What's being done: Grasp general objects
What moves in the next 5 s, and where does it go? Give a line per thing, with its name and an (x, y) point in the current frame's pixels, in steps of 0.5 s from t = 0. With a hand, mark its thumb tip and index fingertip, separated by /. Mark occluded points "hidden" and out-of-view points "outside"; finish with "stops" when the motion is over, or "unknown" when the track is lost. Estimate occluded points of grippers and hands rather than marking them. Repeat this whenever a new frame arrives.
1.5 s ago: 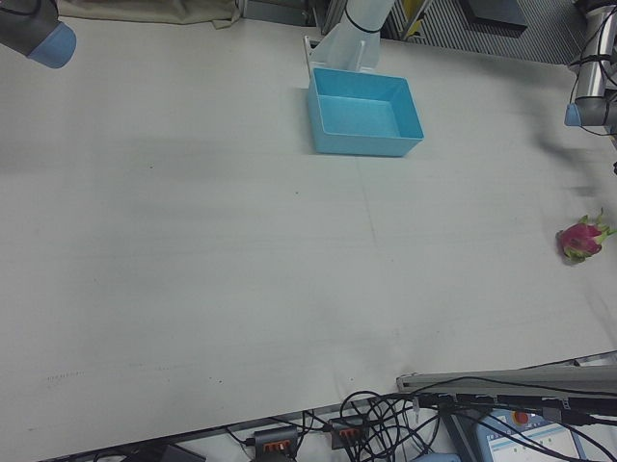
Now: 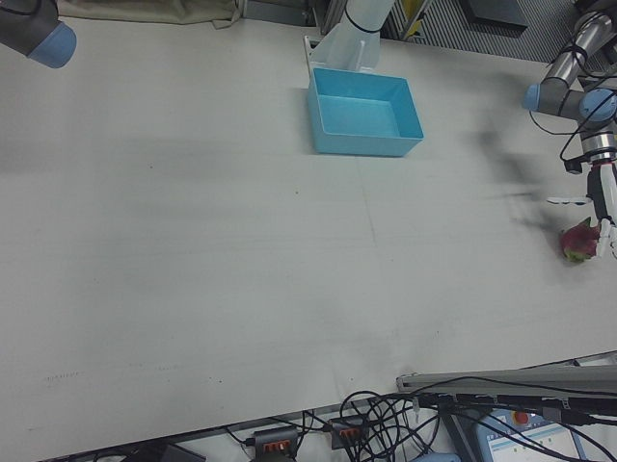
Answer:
pink dragon fruit: (582, 240) (582, 240) (582, 240) (582, 240) (582, 241) (583, 241) (585, 240) (586, 238) (588, 231) (587, 214) (565, 198)
white five-fingered robot hand: (548, 200)/(600, 256) (550, 206)/(603, 259) (551, 212)/(605, 263) (552, 217)/(605, 267) (553, 221)/(605, 270) (552, 222)/(601, 269) (560, 228)/(601, 263) (568, 233)/(602, 256) (578, 228)/(600, 248) (585, 207)/(588, 235) (573, 183)/(556, 216)

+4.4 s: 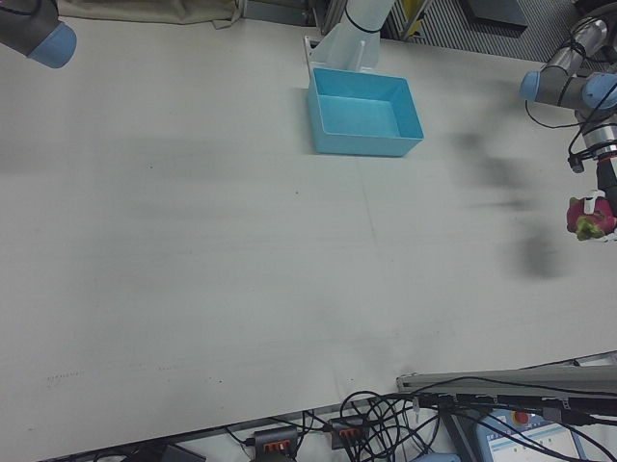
pink dragon fruit: (591, 218) (569, 201) (550, 175) (530, 145) (508, 118) (480, 96) (453, 73) (432, 60) (416, 51) (397, 54) (371, 74)
white five-fingered robot hand: (588, 212)/(595, 239) (575, 188)/(563, 219) (561, 158)/(540, 185) (547, 127)/(519, 148) (527, 100)/(494, 115) (498, 78)/(464, 91) (469, 56)/(434, 67) (448, 42)/(412, 52) (431, 33)/(396, 43) (422, 25)/(380, 41) (425, 19)/(367, 49)

